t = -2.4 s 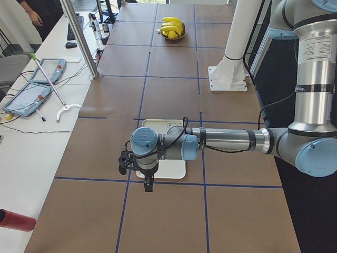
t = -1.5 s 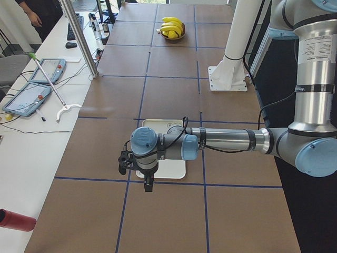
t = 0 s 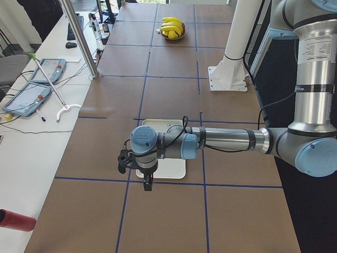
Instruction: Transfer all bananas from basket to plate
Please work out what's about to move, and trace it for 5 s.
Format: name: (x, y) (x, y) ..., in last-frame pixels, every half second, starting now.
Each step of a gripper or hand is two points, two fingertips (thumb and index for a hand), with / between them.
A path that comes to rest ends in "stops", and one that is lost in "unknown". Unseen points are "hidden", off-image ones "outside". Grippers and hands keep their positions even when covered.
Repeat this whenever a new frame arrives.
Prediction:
person's hand: outside outside outside (32, 22)/(31, 25) (36, 22)/(35, 26) (40, 23)/(39, 26) stops
robot's right gripper: outside outside outside outside (172, 5)/(172, 1) (175, 14)/(175, 9) (177, 18)/(176, 13) (177, 20)/(177, 15) (178, 21)/(177, 17) stops

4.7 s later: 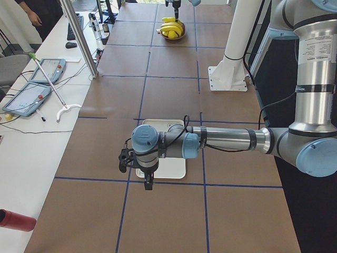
bright yellow banana: (172, 21) (172, 17) (172, 14) hidden hidden hidden (162, 35) (164, 44) (165, 46) stops
person's hand: (42, 23)/(41, 26) (42, 23)/(41, 26) (42, 23)/(41, 26) (42, 23)/(42, 26) (42, 23)/(42, 26) (42, 23)/(42, 26) (38, 22)/(37, 26) (28, 22)/(27, 25) (32, 21)/(31, 24) (39, 20)/(39, 23) outside
robot's left gripper: (150, 185)/(152, 165) (150, 185)/(152, 165) (150, 185)/(151, 165) (146, 182)/(148, 162) (125, 151)/(129, 134) (133, 105)/(136, 91) (147, 68)/(147, 53) (161, 53)/(159, 39) (164, 49)/(162, 36) (163, 48)/(162, 40) (162, 48)/(161, 43)
robot's right gripper: (178, 22)/(177, 18) (177, 21)/(177, 19) (176, 12)/(176, 10) outside (159, 5)/(159, 4) (163, 26)/(163, 25) (168, 42)/(168, 41) (169, 46)/(169, 46) (171, 47)/(170, 47) stops

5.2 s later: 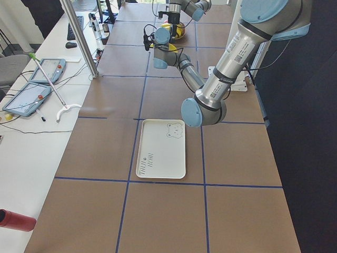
bright yellow banana: (165, 47) (160, 84) (154, 122) (155, 139) (157, 151) (158, 162) stops
robot's left gripper: (161, 49)/(160, 44) (146, 71)/(145, 67) (144, 118)/(143, 113) (151, 148)/(150, 143) (154, 157)/(152, 151) (155, 161)/(152, 147) (151, 132)/(149, 119) (153, 112)/(150, 100) (157, 105)/(153, 94) stops
robot's right gripper: (173, 44)/(171, 44) (173, 38)/(172, 38) (170, 36)/(170, 36) (170, 33)/(170, 32) (168, 33)/(169, 31) (169, 33)/(170, 30) (174, 30)/(175, 25) (176, 27)/(175, 21) (177, 22)/(177, 16) (177, 23)/(176, 18) (177, 24)/(176, 20)

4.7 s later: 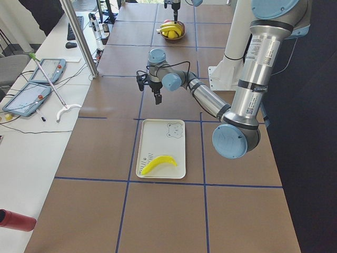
darker yellow banana: (173, 25) (173, 25) (173, 25) (173, 25) (173, 25) (172, 22) (171, 11) (168, 11) (165, 17) (173, 34) (177, 43)
robot's left gripper: (158, 104)/(154, 93) (158, 104)/(154, 92) (158, 104)/(154, 92) (158, 104)/(154, 92) (158, 104)/(154, 92) (158, 103)/(155, 92) (158, 103)/(155, 92) (158, 97)/(155, 85) (155, 78)/(154, 65) (159, 62)/(158, 48) (164, 52)/(162, 38)
robot's right gripper: (176, 24)/(176, 19) (176, 25)/(176, 20) (177, 26)/(176, 22) (177, 26)/(177, 22) (177, 27)/(177, 23) (177, 26)/(177, 23) (175, 15)/(175, 12) (170, 6)/(170, 4) (168, 17)/(168, 16) (177, 34)/(177, 32) (181, 43)/(180, 41)

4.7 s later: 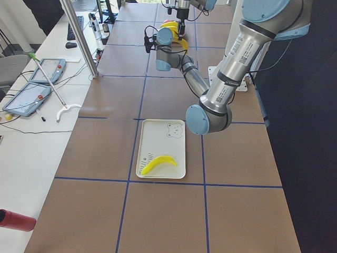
darker yellow banana: (177, 42) (177, 43) (177, 45) (173, 50) (164, 63) (154, 101) (161, 127) (164, 142) (163, 148) (163, 152) (163, 152)
robot's left gripper: (161, 57)/(159, 43) (167, 50)/(166, 37) (172, 49)/(171, 39) (170, 47)/(170, 42) (162, 59)/(161, 55) (149, 97)/(149, 93) (156, 133)/(155, 129) (158, 148)/(157, 144) (158, 145)/(156, 134) (155, 121)/(153, 109) (158, 98)/(154, 87)
robot's right gripper: (180, 40)/(179, 38) (181, 44)/(180, 42) (181, 44)/(180, 43) (181, 43)/(180, 41) (182, 34)/(180, 32) (178, 24)/(177, 22) (175, 23)/(175, 20) (175, 23)/(176, 20) (176, 24)/(177, 20) (179, 23)/(179, 17) (180, 22)/(178, 16)

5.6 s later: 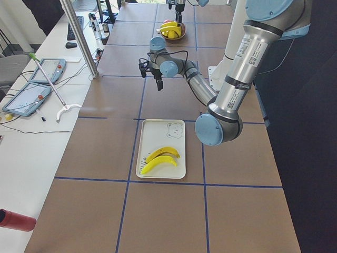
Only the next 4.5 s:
yellow banana: (171, 29) (171, 29) (171, 29) (170, 30) (169, 32) (168, 35) (168, 38) (172, 43) (175, 47) (175, 47)
robot's left gripper: (160, 91)/(156, 80) (160, 88)/(157, 77) (160, 88)/(157, 77) (160, 87)/(157, 76) (160, 85)/(157, 74) (160, 72)/(159, 58) (161, 60)/(159, 46) (164, 52)/(163, 38) (164, 51)/(162, 38) (163, 48)/(163, 43)
robot's right gripper: (179, 27)/(178, 21) (179, 29)/(177, 23) (178, 31)/(177, 25) (178, 31)/(177, 28) (174, 21)/(174, 20) (171, 25)/(171, 24) (174, 39)/(174, 39) (178, 45)/(178, 45) stops

